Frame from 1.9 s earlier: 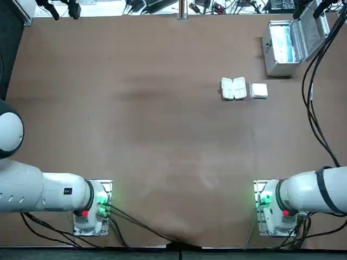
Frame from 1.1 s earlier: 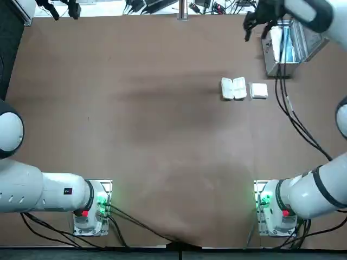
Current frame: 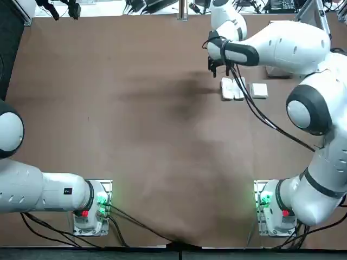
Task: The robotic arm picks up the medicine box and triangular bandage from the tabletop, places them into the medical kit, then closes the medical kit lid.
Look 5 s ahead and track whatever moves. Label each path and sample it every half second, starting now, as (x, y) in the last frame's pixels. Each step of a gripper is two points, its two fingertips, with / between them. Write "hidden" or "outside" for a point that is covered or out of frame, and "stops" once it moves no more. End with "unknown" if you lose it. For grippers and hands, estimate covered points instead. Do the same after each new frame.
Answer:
white hinged medicine box: (234, 88) (234, 88) (234, 88) (233, 90) (230, 83) (244, 66) (269, 49) (280, 46) (284, 48) (285, 50) (287, 50)
right gripper: (215, 77)/(228, 75) (216, 86)/(227, 84) (218, 89)/(227, 88) (221, 89)/(224, 89) (226, 73)/(228, 72) (239, 56)/(241, 55) (262, 40)/(264, 40) (273, 39)/(275, 38) (275, 44)/(277, 43) (275, 47)/(278, 47) (276, 49)/(278, 48)

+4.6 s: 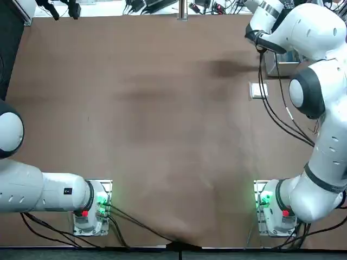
right gripper: (275, 48)/(278, 47) (276, 49)/(278, 49) (276, 50)/(278, 49) (277, 50)/(279, 50) (277, 51)/(279, 50) (276, 51)/(282, 50) (275, 50)/(283, 49) (276, 48)/(283, 47) (276, 44)/(283, 43) (276, 42)/(284, 40) (273, 41)/(282, 39)

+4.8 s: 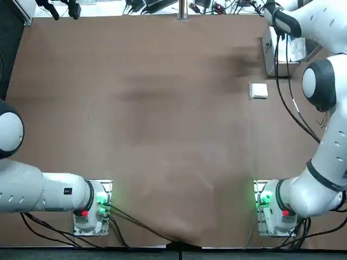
white triangular bandage packet: (259, 90) (259, 90) (259, 90) (259, 90) (259, 90) (259, 90) (259, 90) (259, 90) (259, 90) (260, 80) (262, 61)
right gripper: (276, 40)/(284, 39) (267, 42)/(278, 40) (249, 62)/(258, 60) (243, 75)/(252, 73) (244, 81)/(252, 79) (245, 84)/(253, 83) (245, 86)/(253, 84) (246, 87)/(252, 86) (247, 87)/(251, 86) (252, 75)/(254, 75) (258, 52)/(261, 51)

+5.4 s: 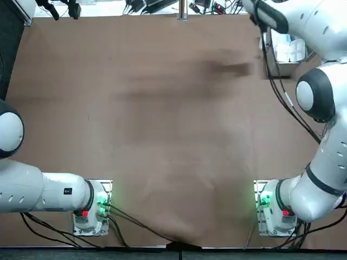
white triangular bandage packet: (265, 44) (283, 23) (289, 18) (293, 28) (294, 30) (295, 30) (295, 30) (292, 31) (288, 31) (285, 32) (284, 33)
right gripper: (264, 32)/(266, 32) (285, 13)/(287, 13) (294, 9)/(297, 9) (299, 19)/(302, 18) (300, 21)/(302, 21) (301, 22)/(303, 21) (300, 23)/(302, 22) (297, 24)/(299, 24) (292, 25)/(297, 24) (290, 23)/(299, 21) (296, 16)/(307, 15)

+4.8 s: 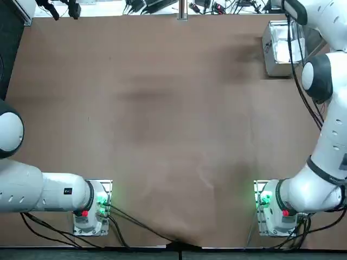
silver medical kit lid: (313, 28) (313, 28) (313, 28) (312, 28) (305, 28) (297, 30) (288, 37) stops
right gripper: (290, 22)/(300, 20) (301, 11)/(313, 9) (325, 11)/(337, 9) (329, 23)/(340, 19) (318, 22)/(327, 19) (307, 22)/(315, 18) (300, 20)/(308, 17) (290, 14)/(299, 12) (282, 11)/(298, 9) (286, 11)/(304, 10) (295, 19)/(315, 17)

